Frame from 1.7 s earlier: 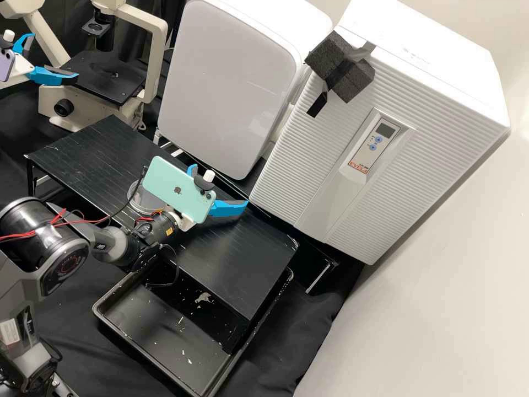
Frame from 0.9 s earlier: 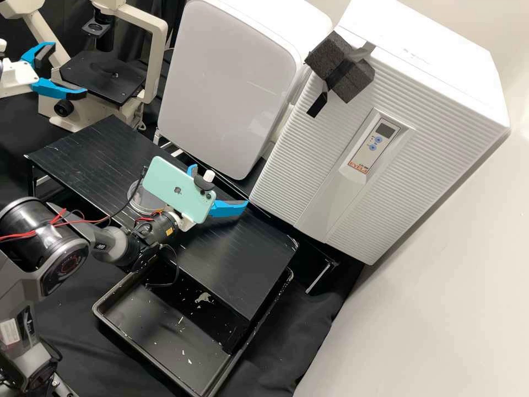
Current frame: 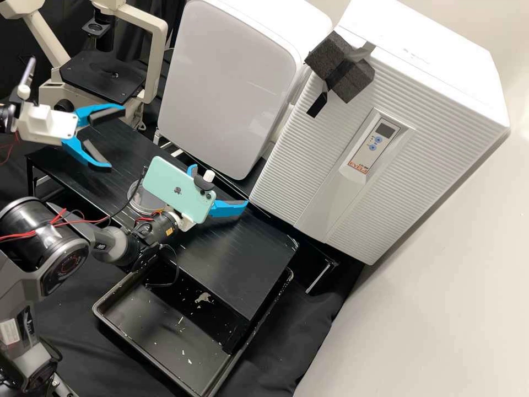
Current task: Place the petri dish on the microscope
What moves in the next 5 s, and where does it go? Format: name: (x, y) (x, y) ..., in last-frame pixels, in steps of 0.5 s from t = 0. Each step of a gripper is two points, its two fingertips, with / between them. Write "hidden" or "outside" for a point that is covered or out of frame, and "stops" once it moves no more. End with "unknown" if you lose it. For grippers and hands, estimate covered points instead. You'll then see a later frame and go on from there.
left gripper: (125, 108)/(112, 168) (137, 129)/(118, 184) (149, 150)/(124, 201) (154, 159)/(126, 206) (154, 159)/(126, 204) (155, 161)/(125, 209) (156, 164)/(123, 213) (160, 167)/(131, 216) (162, 170)/(137, 216) (164, 171)/(141, 216) (165, 174)/(147, 213)

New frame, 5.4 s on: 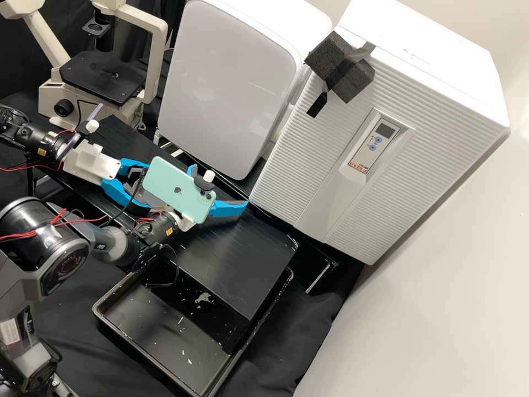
clear petri dish: (154, 192) (155, 191) (155, 191) (155, 191) (151, 171) (123, 116) (98, 76) (89, 62) (98, 67) stops
left gripper: (165, 176)/(153, 210) (165, 177)/(153, 209) (164, 177)/(151, 210) (163, 177)/(150, 209) (158, 156)/(146, 186) (121, 101)/(127, 125) (89, 60)/(111, 84) (78, 45)/(105, 72) (88, 50)/(114, 75) (91, 49)/(118, 75) (85, 49)/(117, 76)

